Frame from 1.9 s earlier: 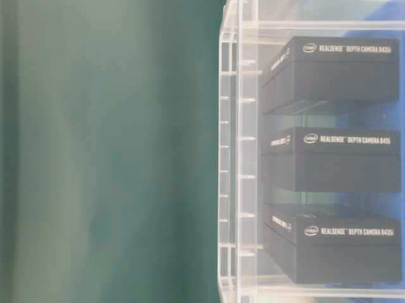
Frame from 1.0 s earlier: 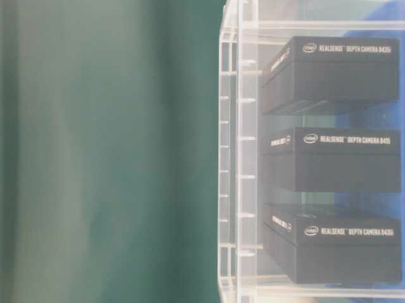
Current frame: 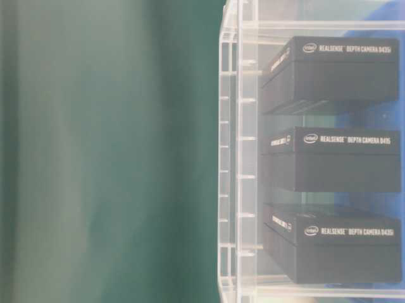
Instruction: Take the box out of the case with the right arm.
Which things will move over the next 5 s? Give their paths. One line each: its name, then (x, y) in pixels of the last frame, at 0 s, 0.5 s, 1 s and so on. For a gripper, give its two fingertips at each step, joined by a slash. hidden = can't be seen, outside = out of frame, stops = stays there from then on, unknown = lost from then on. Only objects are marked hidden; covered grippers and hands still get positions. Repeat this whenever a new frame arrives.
robot's right gripper: outside outside outside outside outside outside outside outside outside (165, 88)/(172, 19) (169, 163)/(178, 90)

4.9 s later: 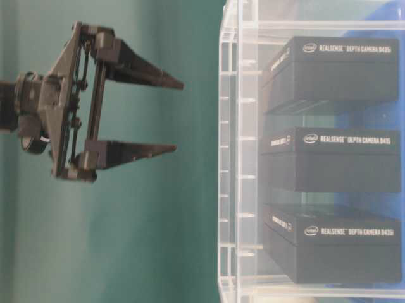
black RealSense D415 box: (330, 160) (330, 160) (330, 160) (330, 160) (330, 160) (330, 160) (330, 160) (330, 160) (330, 160) (330, 160) (305, 164)
robot's right gripper: (169, 150)/(177, 77) (177, 194)/(187, 121) (180, 197)/(190, 124) (180, 197)/(190, 124) (180, 197)/(190, 124) (187, 199)/(196, 126) (225, 203)/(232, 130) (260, 199)/(268, 128) (290, 198)/(300, 125) (291, 193)/(299, 140) (273, 192)/(278, 138)

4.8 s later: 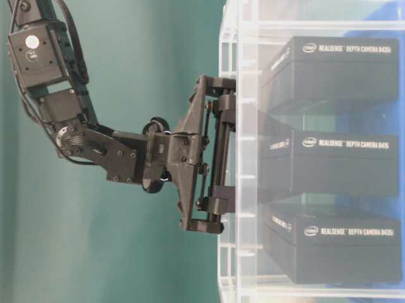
black RealSense D415 box: (328, 163) (272, 166) (196, 154) (152, 147) (152, 147) (152, 147) (150, 151) (134, 142) (118, 114) (116, 83) (187, 96)
robot's right gripper: (289, 194)/(296, 141) (234, 194)/(239, 140) (136, 177)/(141, 124) (117, 172)/(121, 118) (116, 173)/(121, 119) (116, 172)/(121, 119) (114, 175)/(119, 120) (97, 181)/(101, 110) (57, 177)/(67, 77) (40, 168)/(53, 54) (135, 178)/(138, 63)

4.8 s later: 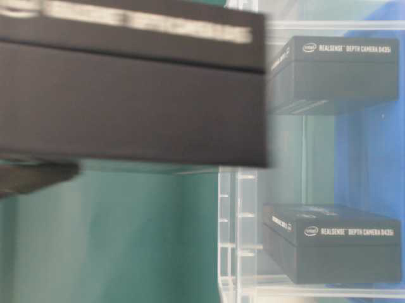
black RealSense D415 box: (123, 80) (273, 119) (370, 141) (386, 143) (390, 146) stops
robot's right gripper: (70, 168)/(77, 53) (235, 195)/(238, 79) outside outside outside (268, 204)/(286, 56) (140, 188)/(152, 51) (137, 85)/outside outside outside outside

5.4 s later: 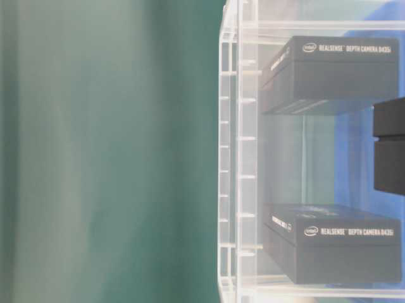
robot's right gripper: outside outside outside outside (183, 113)/(193, 44) (187, 225)/(202, 155) (198, 270)/(216, 198) (205, 274)/(222, 201) (205, 274)/(223, 201) (207, 274)/(224, 201) (231, 275)/(245, 201)

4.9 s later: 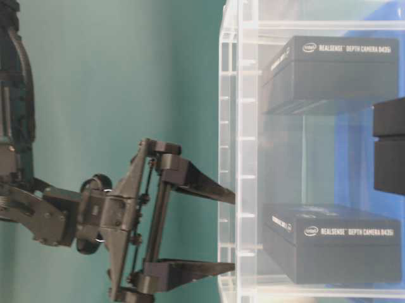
black RealSense D435i box: (332, 244) (332, 244) (332, 244) (332, 244) (331, 242) (331, 242) (295, 236) (208, 230) (169, 223) (165, 222) (165, 222)
robot's right gripper: (224, 274)/(238, 201) (252, 274)/(262, 200) (279, 277)/(287, 204) (287, 276)/(295, 203) (289, 264)/(296, 209) (290, 262)/(296, 207) (267, 253)/(273, 198) (171, 250)/(181, 197) (122, 238)/(133, 185) stops

